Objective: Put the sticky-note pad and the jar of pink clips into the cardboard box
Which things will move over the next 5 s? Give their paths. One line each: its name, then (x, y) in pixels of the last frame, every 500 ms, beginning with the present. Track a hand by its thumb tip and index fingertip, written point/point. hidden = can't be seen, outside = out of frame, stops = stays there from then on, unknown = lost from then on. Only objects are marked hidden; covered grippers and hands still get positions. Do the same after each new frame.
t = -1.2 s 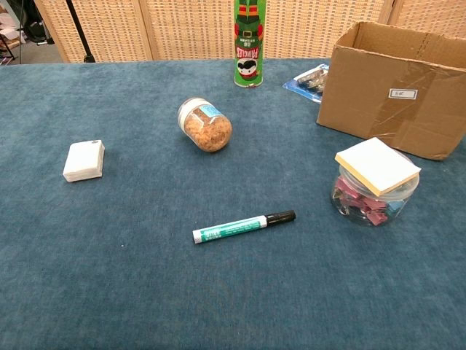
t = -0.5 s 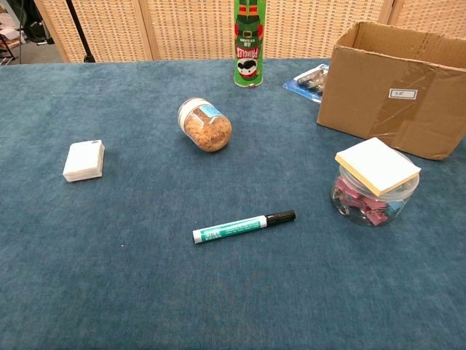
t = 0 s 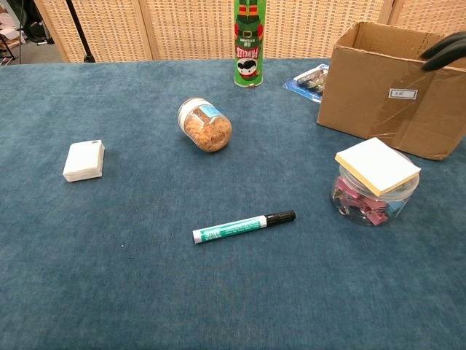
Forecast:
pale yellow sticky-note pad: (378, 166) (378, 166) (377, 165) (372, 162) (387, 90) (415, 17) (428, 12) (430, 23) hidden hidden hidden
white and black robot hand: (465, 149)/(422, 69) (424, 177)/(340, 107) (390, 192)/(323, 138) (378, 188)/(333, 147) (395, 118)/(349, 69) (421, 33)/(384, 8) (425, 26)/(397, 4) (424, 45)/(393, 5) (427, 43)/(390, 0) (465, 164)/(367, 89) (419, 193)/(330, 126)

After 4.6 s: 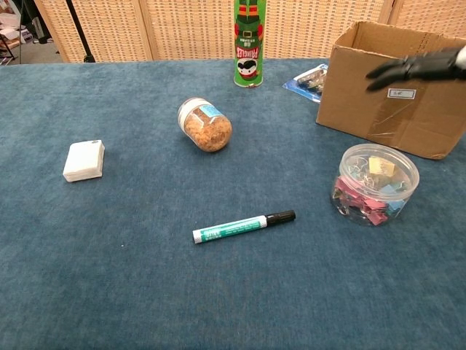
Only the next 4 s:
clear jar of pink clips: (375, 185) (375, 185) (365, 177) (371, 121) (383, 35) (392, 5) (402, 21) (415, 42) hidden
white and black robot hand: (465, 164)/(367, 89) (407, 200)/(321, 135) (390, 200)/(325, 157) (398, 149)/(331, 89) (403, 43)/(349, 25) (408, 14)/(362, 0) (415, 41)/(373, 1) (431, 66)/(380, 6) outside

